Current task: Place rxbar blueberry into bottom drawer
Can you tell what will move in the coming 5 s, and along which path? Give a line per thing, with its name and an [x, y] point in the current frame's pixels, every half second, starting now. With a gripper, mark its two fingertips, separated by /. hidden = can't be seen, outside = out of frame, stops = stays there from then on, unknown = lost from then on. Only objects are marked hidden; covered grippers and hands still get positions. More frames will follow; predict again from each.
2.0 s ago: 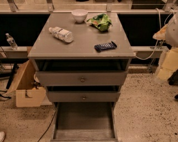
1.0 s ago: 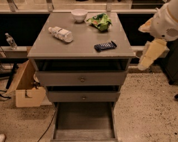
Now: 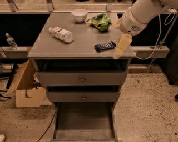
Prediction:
dark blue rxbar blueberry bar: [106, 47] [106, 47] [106, 47] [106, 47] [106, 47] [106, 47] [106, 47] [104, 45] [103, 44] [103, 41] [103, 44]
robot gripper with yellow fingers: [116, 57]/[114, 26] [114, 57]/[111, 28] [112, 56]/[108, 31] [110, 55]/[106, 32] [110, 55]/[107, 34] [110, 55]/[107, 35] [109, 54]/[107, 41] [108, 49]/[107, 41] [107, 47]/[106, 40] [107, 45]/[106, 37] [107, 48]/[107, 40]

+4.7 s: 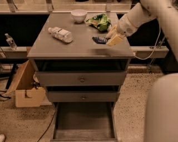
dark blue rxbar blueberry bar: [103, 40] [103, 45] [104, 52] [107, 61] [107, 77] [100, 93] [96, 101] [90, 107] [91, 122] [94, 135] [94, 135]
robot gripper with yellow fingers: [108, 45]/[107, 37] [107, 50]/[107, 42] [108, 54]/[107, 48] [110, 60]/[109, 56] [108, 75]/[108, 73] [102, 91]/[102, 88] [98, 99]/[97, 97] [93, 105]/[93, 102] [89, 109]/[89, 107] [87, 111]/[87, 110] [88, 111]/[87, 110]

